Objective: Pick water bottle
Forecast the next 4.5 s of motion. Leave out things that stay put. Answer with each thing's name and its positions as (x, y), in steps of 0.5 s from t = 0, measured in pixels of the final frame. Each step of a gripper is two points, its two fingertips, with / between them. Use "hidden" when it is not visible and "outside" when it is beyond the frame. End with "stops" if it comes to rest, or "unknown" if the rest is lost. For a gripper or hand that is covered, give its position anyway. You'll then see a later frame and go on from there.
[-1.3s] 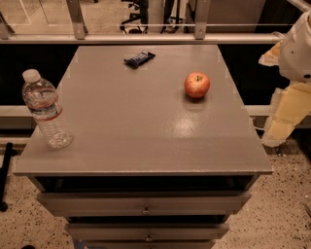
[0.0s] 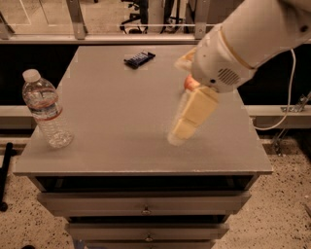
clear plastic water bottle: (47, 110) (47, 110) (47, 110) (47, 110) (47, 110) (47, 110) (47, 110) (47, 110) (53, 105) (70, 79)
robot gripper: (174, 142)/(176, 64) (165, 140)/(168, 63) (162, 140)/(164, 62) (117, 141)/(125, 73) (85, 144)/(97, 80) (63, 145)/(78, 86) (49, 139)/(65, 92) (35, 134)/(52, 97) (38, 122)/(48, 102) (57, 98)/(65, 80)

